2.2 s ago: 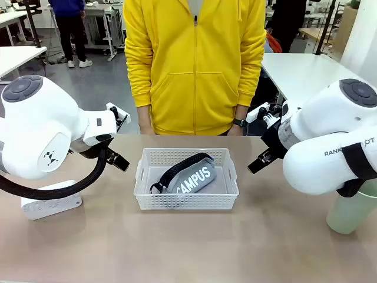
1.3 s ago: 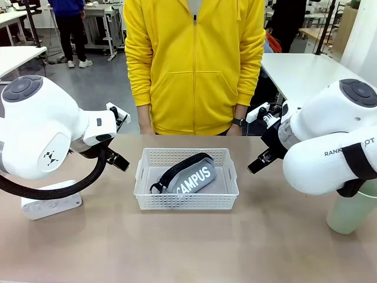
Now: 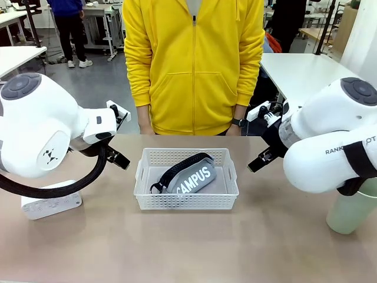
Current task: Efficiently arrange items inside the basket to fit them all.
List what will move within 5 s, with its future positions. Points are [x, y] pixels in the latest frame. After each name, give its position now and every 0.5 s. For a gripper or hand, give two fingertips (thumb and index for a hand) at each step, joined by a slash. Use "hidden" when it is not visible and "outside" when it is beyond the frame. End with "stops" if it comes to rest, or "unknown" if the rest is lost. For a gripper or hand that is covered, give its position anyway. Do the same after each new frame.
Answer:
gray CAMPUS pencil case: [188, 176] [188, 176] [188, 176] [188, 175] [201, 175] [214, 175] stops
hand on the left: [156, 140]/[151, 147] [156, 140]/[151, 147] [163, 126]/[158, 131] [177, 160]/[150, 171] [199, 170]/[180, 182] [217, 165]/[209, 179] [190, 148]/[182, 161] [149, 137]/[144, 144] [143, 138]/[138, 145] [136, 139]/[131, 147] [144, 139]/[139, 147]
hand on the right: [226, 141]/[230, 148] [226, 141]/[230, 148] [221, 126]/[225, 131] [201, 144]/[208, 154] [203, 148]/[211, 158] [210, 144]/[219, 154] [215, 139]/[224, 149] [224, 140]/[227, 147] [219, 140]/[223, 147] [215, 140]/[218, 147] [220, 141]/[223, 148]
robot's left gripper: [125, 167]/[105, 154] [107, 146]/[84, 141] [14, 86]/[14, 108] outside outside outside outside [1, 109]/outside [46, 134]/[20, 138] [61, 168]/[31, 163] [59, 174]/[28, 170]
robot's right gripper: [270, 154]/[250, 168] [288, 153]/[267, 155] outside outside stops

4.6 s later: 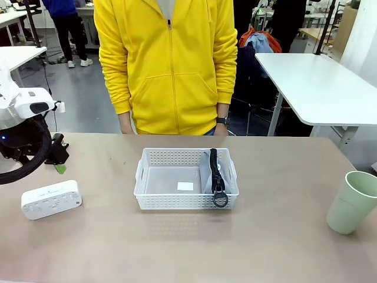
white power strip: [51, 200] [51, 200] [51, 200] [51, 200] [51, 200] [51, 200] [51, 200] [51, 200] [51, 200] [51, 199] [44, 186]
hand on the left: [135, 139]/[130, 147] [146, 139]/[142, 147] [156, 140]/[152, 147] stops
hand on the right: [214, 140]/[217, 147] [221, 141]/[225, 148] [228, 142]/[232, 149] [233, 143]/[236, 150] stops
robot's left gripper: [60, 171]/[31, 167] [59, 174]/[29, 170] [61, 179]/[36, 169] [45, 187]/[49, 163] [45, 185]/[54, 160] [41, 196]/[50, 173] [44, 207]/[52, 185] [46, 218]/[56, 197] [56, 212]/[59, 203] [55, 208]/[56, 206] [51, 205]/[55, 193]

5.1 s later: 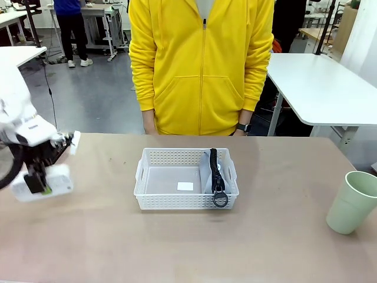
white power strip: [42, 183] [34, 159] [27, 135] [71, 145] [118, 155] [167, 167] [174, 178] stops
hand on the right: [232, 141]/[236, 149] [232, 141]/[236, 149] [232, 141]/[236, 149] [232, 141]/[236, 149] [232, 141]/[236, 149] [232, 141]/[236, 149] [232, 141]/[235, 149] [231, 141]/[235, 149] [231, 141]/[234, 149] [230, 140]/[234, 147] [224, 135]/[226, 145]
robot's left gripper: [48, 198]/[52, 187] [32, 148]/[37, 141] [34, 147]/[39, 139] [55, 155]/[59, 151] [140, 170]/[137, 162] [180, 177]/[173, 169] [181, 187]/[174, 179] [181, 193]/[170, 178] [181, 190]/[170, 175] [159, 168]/[148, 153] [66, 160]/[61, 155]

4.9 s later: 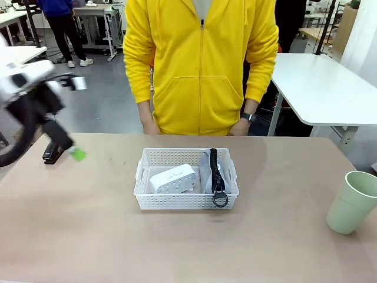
white power strip: [173, 180] [173, 180] [174, 181] [172, 191] stops
hand on the left: [160, 135]/[156, 141] [161, 146]/[152, 160] [167, 164]/[151, 183] [167, 166]/[148, 189] [172, 123]/[175, 131] [154, 135]/[150, 141] [136, 138]/[131, 146] [138, 139]/[134, 146] [142, 138]/[137, 146] [152, 138]/[147, 146] [159, 139]/[155, 146]
hand on the right: [229, 134]/[232, 141] [205, 138]/[206, 157] [193, 153]/[196, 176] [201, 167]/[198, 188] [193, 125]/[183, 136] [217, 134]/[220, 141] [215, 140]/[219, 147] [216, 141]/[220, 148] [216, 140]/[220, 147] [224, 141]/[227, 148] [230, 141]/[234, 148]
robot's left gripper: [83, 159]/[78, 151] [18, 163]/[15, 170] [19, 165]/[17, 177] [14, 161]/[13, 173] [15, 162]/[14, 174] [21, 158]/[10, 169] [42, 135]/[16, 140] [47, 140]/[19, 140] [50, 142]/[24, 139] [57, 146]/[35, 143] [64, 155]/[43, 154]

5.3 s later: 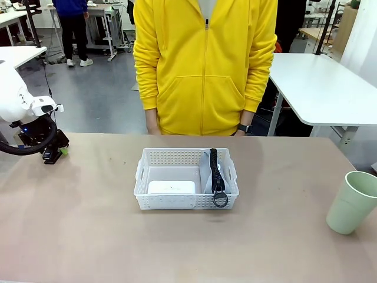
black stapler: [55, 149] [55, 149] [54, 148] [48, 146] [37, 140] [15, 151] [14, 153] [65, 138] [138, 147] [167, 163] [172, 170]
robot's left gripper: [64, 152]/[43, 151] [58, 151]/[52, 151] [61, 150]/[52, 149] [59, 150]/[50, 149] [52, 136]/[45, 137] [22, 151]/[22, 152] [23, 152]/[24, 152] [62, 138]/[63, 137] [159, 149]/[156, 146] [181, 168]/[177, 162] [183, 170]/[178, 165]

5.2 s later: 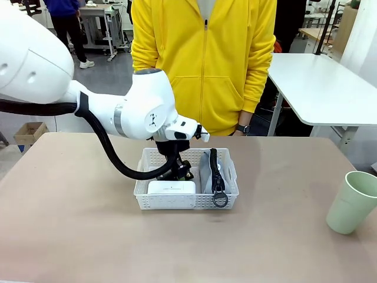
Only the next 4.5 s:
black stapler: [174, 172] [172, 172] [172, 172] [172, 172] [172, 173] [172, 175] [173, 177] [173, 180] stops
hand on the left: [160, 139]/[155, 147] [160, 139]/[155, 147] [160, 139]/[155, 147] [161, 137]/[156, 145] [163, 142]/[156, 152] [166, 153]/[155, 167] [167, 158]/[154, 176] [165, 141]/[158, 157] [154, 134]/[150, 143] [141, 136]/[136, 143]
hand on the right: [232, 142]/[235, 149] [232, 142]/[235, 149] [231, 142]/[235, 149] [228, 139]/[232, 146] [217, 141]/[220, 152] [201, 148]/[204, 166] [190, 152]/[190, 175] [195, 141]/[191, 165] [208, 134]/[208, 145] [213, 136]/[217, 142]
robot's left gripper: [182, 180]/[178, 174] [181, 183]/[172, 167] [180, 182]/[172, 167] [173, 150]/[163, 134] [87, 107]/[81, 106] outside/[1, 128] stops

